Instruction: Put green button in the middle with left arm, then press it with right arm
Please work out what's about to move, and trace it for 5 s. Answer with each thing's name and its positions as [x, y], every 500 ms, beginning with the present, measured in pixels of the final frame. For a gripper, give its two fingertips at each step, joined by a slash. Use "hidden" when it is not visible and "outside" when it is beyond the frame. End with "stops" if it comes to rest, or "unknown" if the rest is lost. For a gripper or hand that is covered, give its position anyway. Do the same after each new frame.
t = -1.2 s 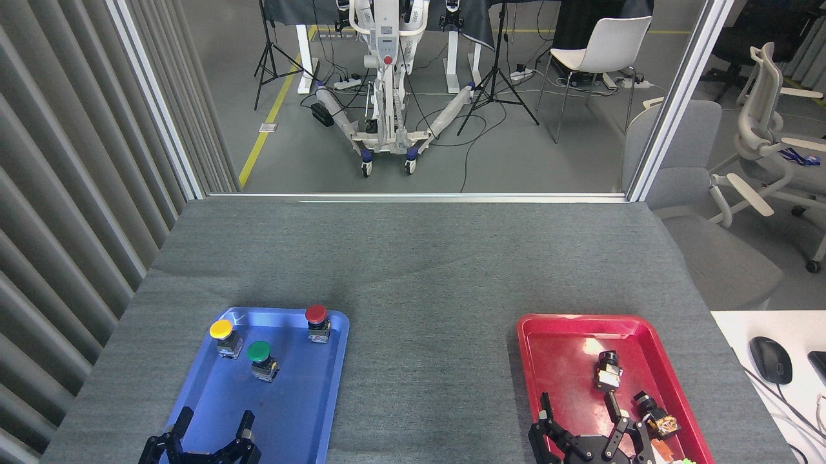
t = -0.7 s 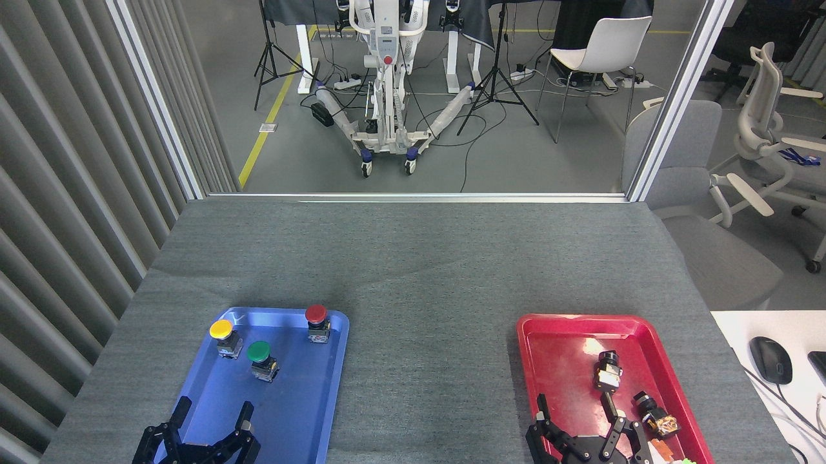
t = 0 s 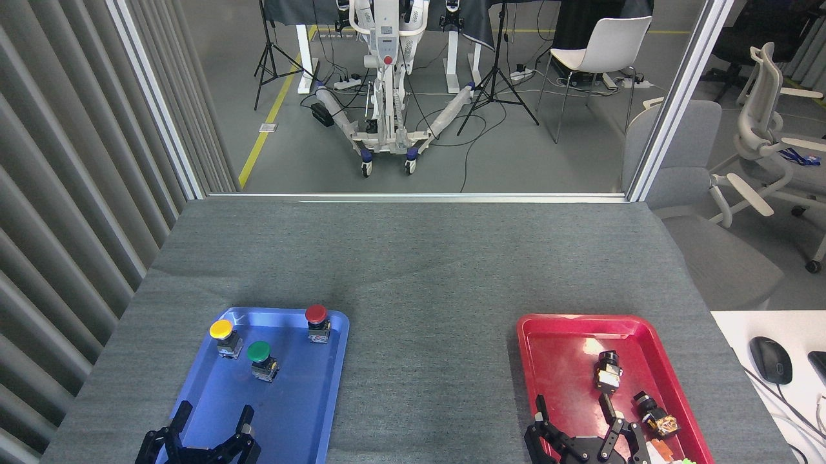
green push button: [262, 361] [262, 361] [262, 361] [262, 361] [262, 361] [262, 361] [262, 361] [262, 361] [264, 359] [315, 355] [422, 356]
robot's left gripper: [189, 398]/[245, 401] [189, 400]/[245, 403] [192, 401]/[246, 405] [191, 400]/[245, 404] [201, 400]/[254, 406] [200, 382]/[249, 387] [239, 364]/[283, 378] [250, 361]/[290, 371] [266, 358]/[271, 359] [289, 344]/[289, 344] [448, 354]/[448, 354]
robot's right gripper: [599, 395]/[541, 397] [592, 400]/[534, 403] [590, 397]/[532, 401] [589, 397]/[532, 400] [589, 396]/[532, 399] [590, 396]/[532, 399] [591, 391]/[532, 391] [588, 391]/[530, 390] [595, 379]/[537, 379] [597, 369]/[537, 369] [597, 366]/[537, 366]

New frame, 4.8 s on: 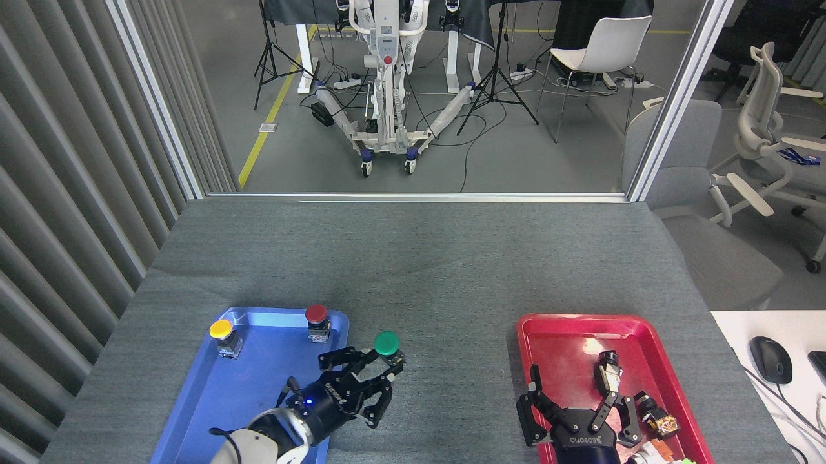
green push button: [390, 352] [453, 362] [447, 372] [447, 372] [447, 372] [447, 372] hidden [447, 372] stops
robot's left gripper: [399, 349]/[399, 349] [459, 366]/[459, 367] [437, 350]/[474, 384] [322, 347]/[371, 373] [194, 384]/[253, 387] [179, 379]/[238, 383] [160, 382]/[221, 383] [154, 381]/[215, 381] [154, 383]/[214, 381] [162, 381]/[220, 381] [166, 378]/[223, 379]
robot's right gripper: [595, 367]/[536, 367] [598, 367]/[539, 366] [598, 367]/[538, 365] [598, 362]/[539, 360] [582, 359]/[543, 359] [464, 334]/[464, 334] [434, 344]/[434, 344] [444, 359]/[443, 359] [481, 329]/[429, 332] [554, 327]/[500, 328] [590, 367]/[533, 372]

